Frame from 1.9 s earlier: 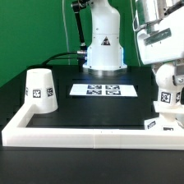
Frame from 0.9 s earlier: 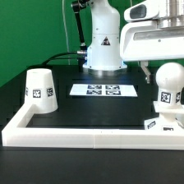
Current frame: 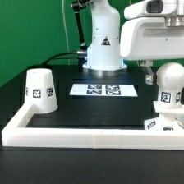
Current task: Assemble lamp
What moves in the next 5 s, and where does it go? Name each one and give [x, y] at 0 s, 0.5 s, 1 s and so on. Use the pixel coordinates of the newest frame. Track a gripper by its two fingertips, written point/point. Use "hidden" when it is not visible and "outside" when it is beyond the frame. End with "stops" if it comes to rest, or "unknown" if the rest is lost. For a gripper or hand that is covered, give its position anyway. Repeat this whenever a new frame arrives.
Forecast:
gripper: [155, 83]/outside [160, 83]/[179, 81] [166, 83]/[176, 81] [166, 83]/[175, 81] [161, 82]/[181, 82] [156, 81]/outside [153, 81]/[182, 82] [156, 83]/outside [167, 84]/outside [168, 84]/[178, 86] [169, 84]/[178, 87]

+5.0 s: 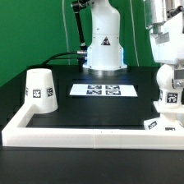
white lamp bulb: [171, 85] [171, 85] [171, 85] [171, 85] [168, 85] stops
white lamp base: [168, 121] [168, 121] [168, 121] [168, 121] [164, 122] stops
gripper: [169, 84]/[178, 87] [168, 79]/outside [167, 70]/outside [167, 71]/outside [154, 70]/[182, 75] [136, 72]/[167, 75] [112, 75]/[143, 76] [96, 75]/[126, 77] [58, 71]/[87, 73] [46, 70]/[74, 72] [42, 65]/[69, 66]

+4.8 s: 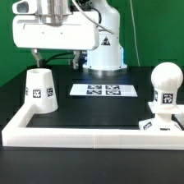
white lamp shade: [41, 91] [41, 91] [41, 91] [41, 91] [42, 92] [49, 88] [58, 80] [67, 71] [74, 61] [88, 52] [107, 42]
gripper: [43, 66]/[70, 68] [42, 68]/[68, 70] [43, 71]/[69, 73] [40, 75]/[66, 77] [45, 77]/[64, 79] [53, 77]/[55, 78] [54, 77]/[55, 78] [80, 56]/[81, 56] [87, 43]/[89, 43] [100, 33]/[102, 33] [124, 23]/[126, 22]

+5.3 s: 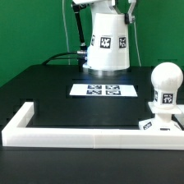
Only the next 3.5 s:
white lamp shade: [110, 43] [147, 32] [163, 41] [165, 57] [162, 70] [163, 83] [164, 89] [164, 89]
gripper: [126, 23]/[128, 22] [166, 10]/[169, 10] outside outside [181, 56]/[182, 56] [175, 58]/[181, 59] [158, 54]/outside [159, 34]/outside

